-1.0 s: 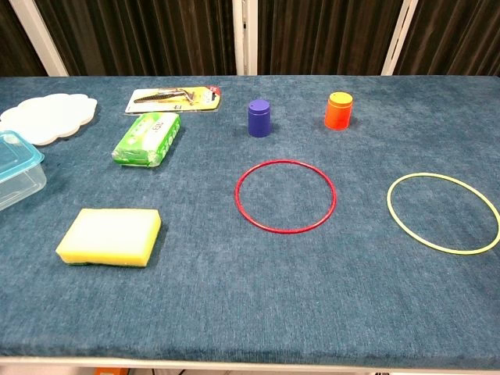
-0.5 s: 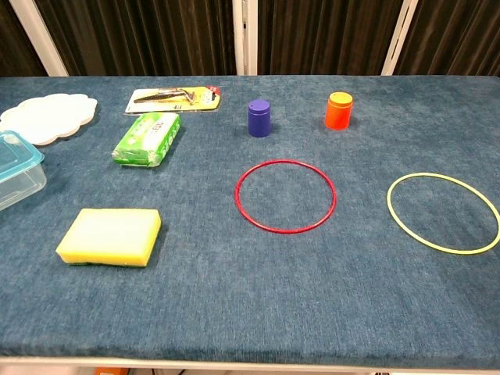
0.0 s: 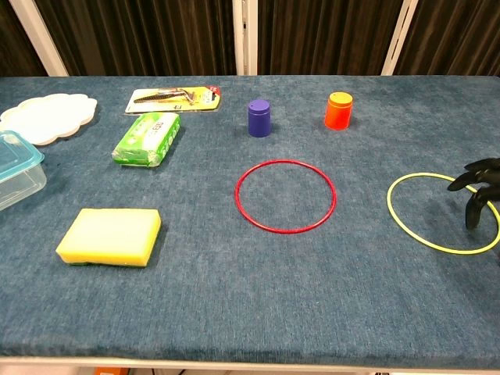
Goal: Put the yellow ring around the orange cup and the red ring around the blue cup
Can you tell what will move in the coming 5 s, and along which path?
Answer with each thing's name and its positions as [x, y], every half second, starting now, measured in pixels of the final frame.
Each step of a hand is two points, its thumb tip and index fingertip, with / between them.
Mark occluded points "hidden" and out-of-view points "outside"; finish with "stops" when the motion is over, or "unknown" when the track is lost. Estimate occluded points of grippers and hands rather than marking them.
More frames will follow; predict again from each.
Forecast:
yellow ring: [444, 213] [440, 214] [443, 196] [437, 137] [390, 92] [359, 100] [353, 123] stops
red ring: [285, 196] [285, 196] [285, 196] [285, 196] [285, 196] [285, 196] [285, 196] [285, 196] [287, 193] [295, 177] [305, 118]
five-fingered robot hand: [498, 252]/[471, 227] [487, 256]/[473, 244] [485, 237]/[479, 232] [470, 184]/[464, 178] [420, 131]/[414, 126] [392, 132]/[376, 116] [393, 163]/[357, 130] [366, 224]/[334, 205] [338, 221]/[323, 212] [335, 216]/[327, 210] [341, 161]/[335, 156]

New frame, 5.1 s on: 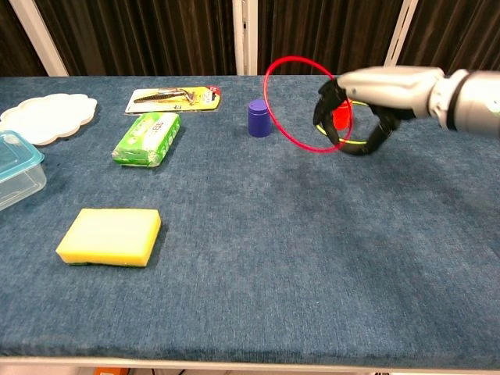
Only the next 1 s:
red ring: [308, 104] [286, 104] [282, 111]
five-fingered robot hand: [342, 148]/[337, 142] [315, 139]/[300, 125] [318, 135]/[290, 104]

